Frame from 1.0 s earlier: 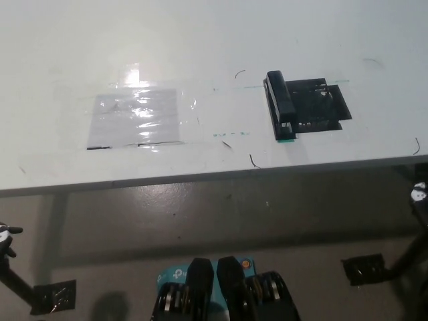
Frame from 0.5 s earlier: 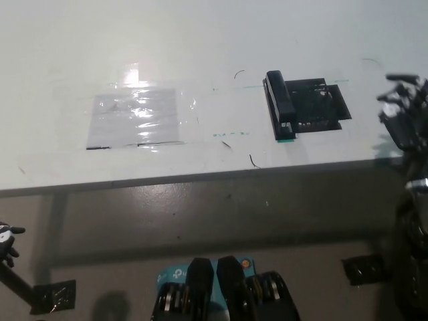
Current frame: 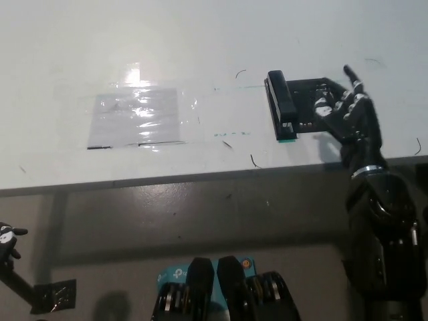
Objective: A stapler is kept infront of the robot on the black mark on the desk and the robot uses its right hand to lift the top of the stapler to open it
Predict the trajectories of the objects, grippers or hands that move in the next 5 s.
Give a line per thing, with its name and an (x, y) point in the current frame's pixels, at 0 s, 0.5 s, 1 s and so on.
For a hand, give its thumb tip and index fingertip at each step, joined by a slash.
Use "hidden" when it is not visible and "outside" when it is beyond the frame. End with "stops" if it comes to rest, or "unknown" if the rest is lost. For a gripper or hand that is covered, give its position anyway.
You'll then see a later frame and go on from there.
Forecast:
black stapler: (281, 106) (281, 106) (281, 106) (280, 105) (279, 103) (280, 92) (278, 80) (275, 75) (278, 77) (280, 99) (280, 105)
left robot hand: (27, 231)/(9, 226) (27, 229)/(10, 224) (28, 226)/(11, 223) (30, 228)/(12, 224) (32, 233)/(14, 229) (30, 239)/(12, 235) (30, 242)/(13, 238) (31, 243)/(14, 239) (33, 243)/(16, 239) (34, 244)/(17, 239) (31, 241)/(15, 236)
right robot hand: (320, 92)/(346, 67) (306, 112)/(328, 109) (299, 115)/(317, 122) (288, 113)/(305, 122) (273, 99)/(293, 103) (270, 56)/(291, 57) (268, 32)/(288, 28) (260, 18)/(283, 15) (270, 29)/(287, 21) (287, 99)/(309, 93) (278, 141)/(294, 127)

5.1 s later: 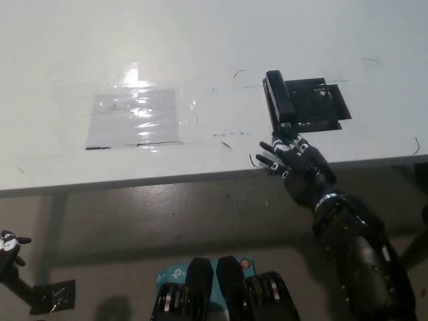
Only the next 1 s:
right robot hand: (275, 147)/(290, 130) (367, 140)/(380, 110) (394, 187)/(414, 162)

